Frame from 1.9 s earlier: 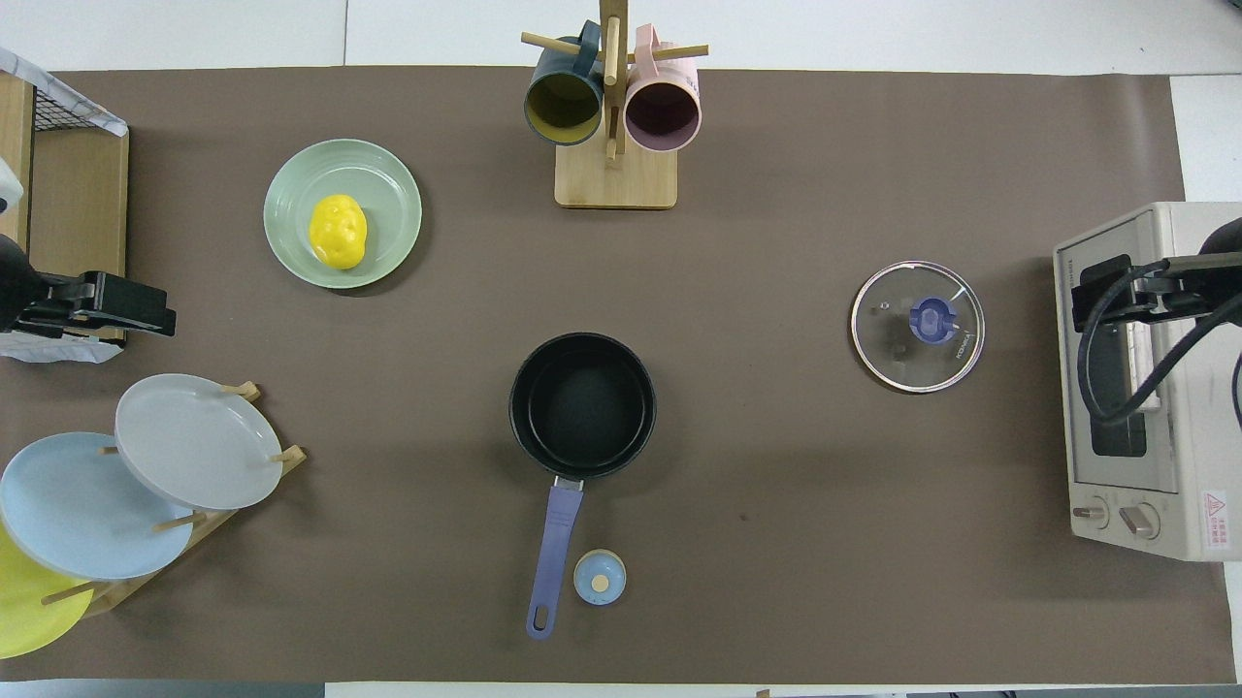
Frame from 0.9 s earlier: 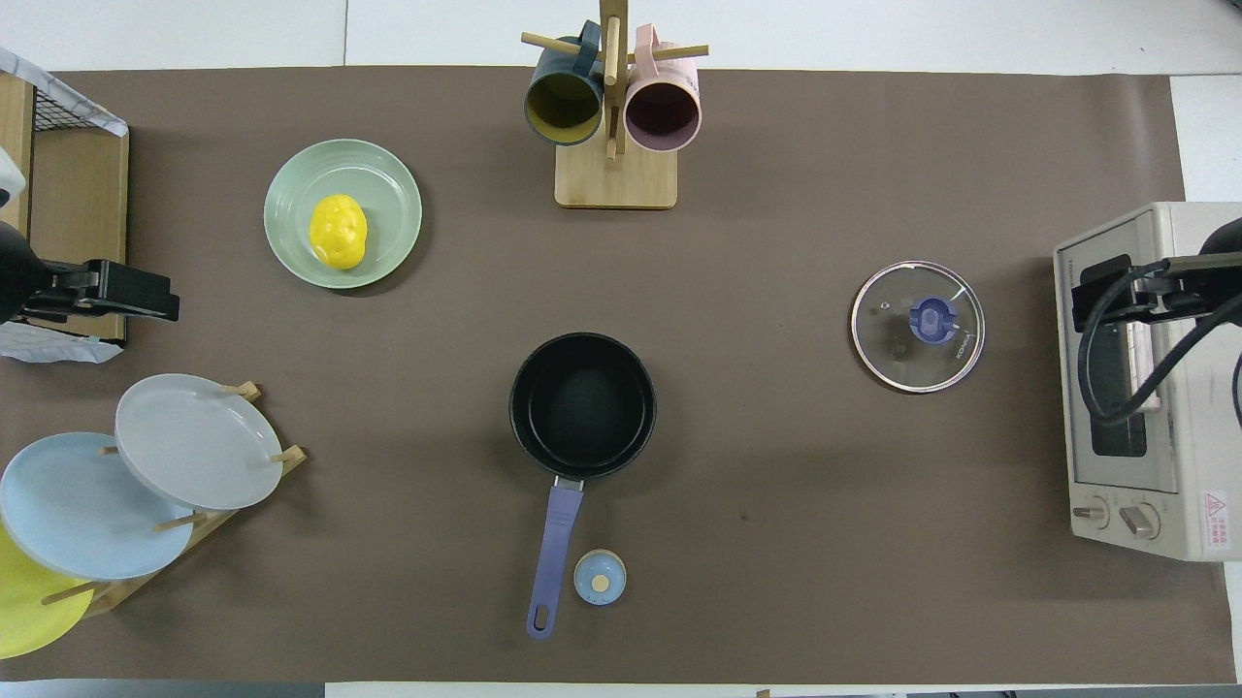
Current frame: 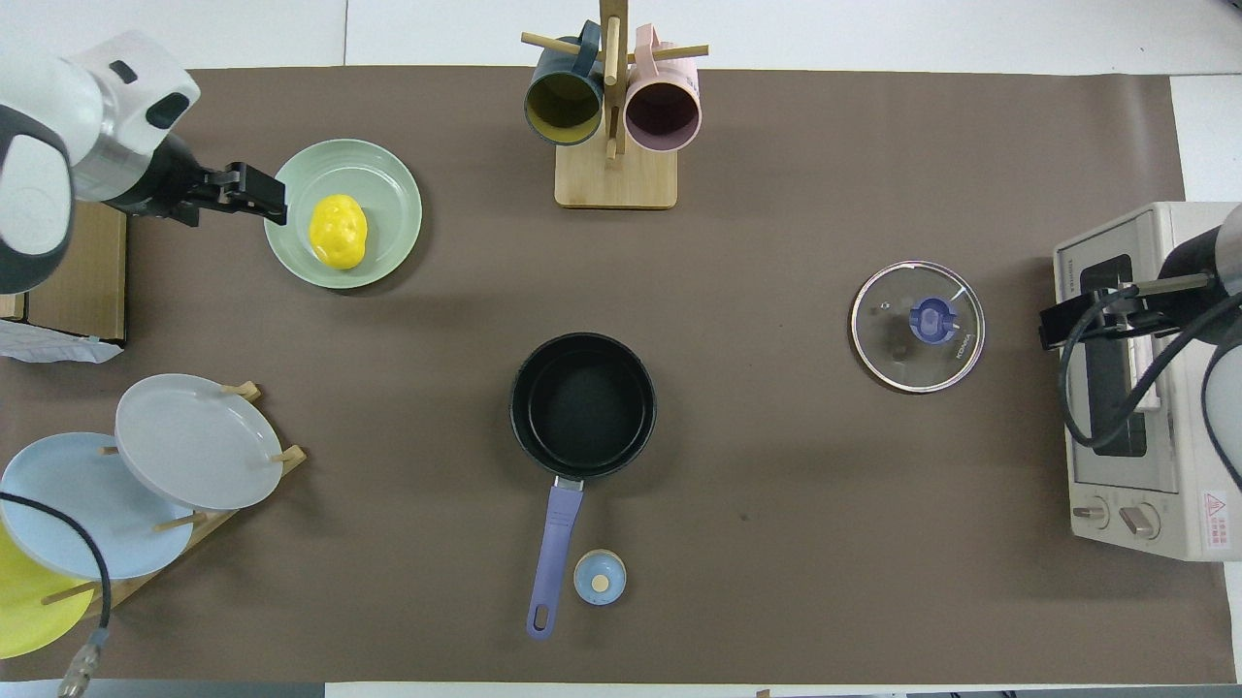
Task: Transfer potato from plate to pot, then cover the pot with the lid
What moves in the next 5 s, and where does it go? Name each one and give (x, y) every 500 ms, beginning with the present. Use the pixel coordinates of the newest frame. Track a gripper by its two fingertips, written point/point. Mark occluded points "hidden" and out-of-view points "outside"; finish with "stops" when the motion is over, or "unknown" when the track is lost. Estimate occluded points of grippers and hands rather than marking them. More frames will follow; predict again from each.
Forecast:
yellow potato: (338, 231) (338, 231) (353, 234) (362, 237) (364, 237) (361, 237) (379, 239) (531, 369) (578, 425) (582, 436) (586, 440)
robot's left gripper: (322, 201)/(248, 205) (367, 199)/(299, 208) (379, 206)/(313, 224) (374, 208)/(309, 226) (385, 211)/(324, 236) (375, 214)/(335, 231) (390, 196)/(341, 213) (575, 349)/(521, 357) (599, 399)/(550, 403) (600, 416)/(554, 420) (609, 419)/(563, 421)
robot's right gripper: (1104, 319)/(1008, 334) (970, 283)/(896, 309) (955, 289)/(892, 318) (962, 306)/(900, 332) (954, 311)/(902, 333) (949, 313)/(905, 332) (953, 307)/(907, 326) (945, 303)/(895, 323) (962, 310)/(898, 334) (947, 319)/(904, 335) (941, 307)/(897, 324)

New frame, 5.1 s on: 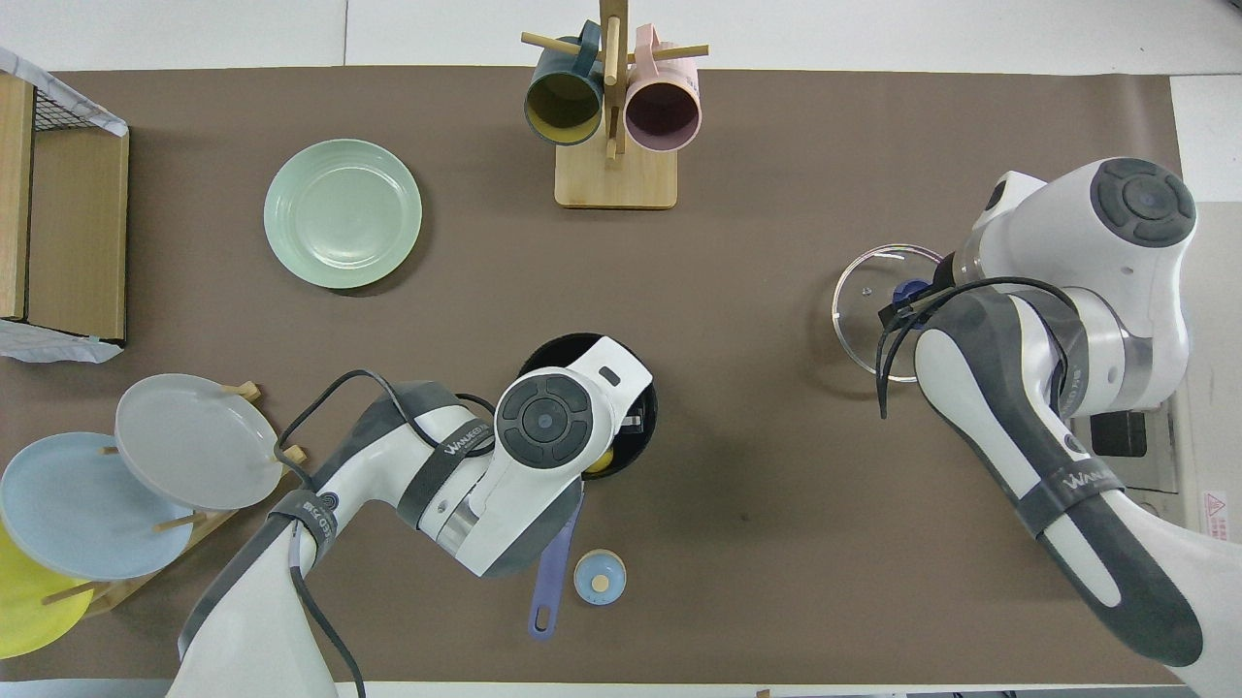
glass lid with blue knob: (900, 312) (823, 316) (784, 328) (744, 335) (634, 380) (587, 403) stops
robot's left gripper: (609, 419)/(564, 422) (613, 421)/(559, 424) (619, 409)/(550, 414) (573, 367)/(493, 378) (380, 285)/(283, 301) (185, 273)/(84, 277) (160, 305)/(52, 309) (164, 286)/(55, 288) (167, 278)/(59, 281) (169, 304)/(61, 307) (164, 305)/(56, 308)
robot's right gripper: (931, 303)/(885, 321) (861, 305)/(811, 323) (820, 321)/(768, 335) (798, 326)/(746, 339) (655, 387)/(599, 395) (611, 421)/(556, 429) (611, 416)/(557, 423) (606, 411)/(553, 418) stops

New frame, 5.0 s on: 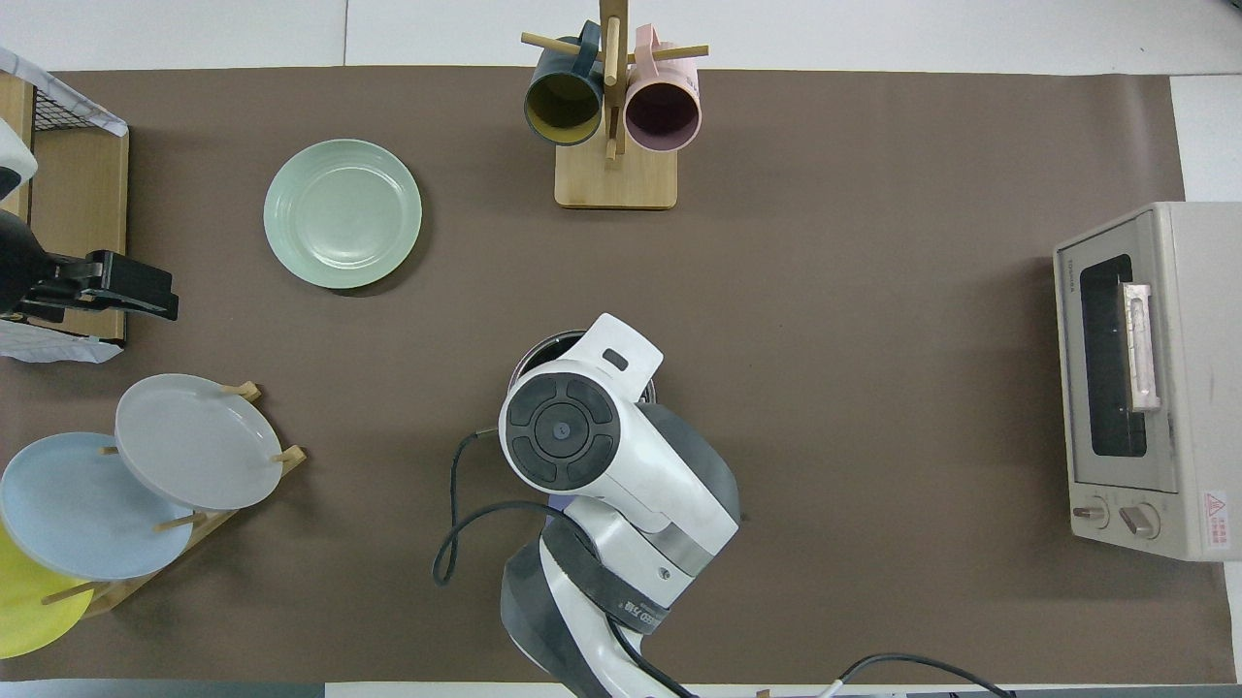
robot's right gripper: (604, 405)/(551, 413) (624, 392)/(547, 402) (674, 356)/(586, 359) (927, 319)/(822, 325) (1073, 364)/(955, 377) (1172, 332)/(1059, 347) (1168, 338)/(1056, 353) (1175, 341)/(1066, 352) (1182, 340)/(1072, 350) (1175, 338)/(1067, 347) (1185, 337)/(1077, 344)

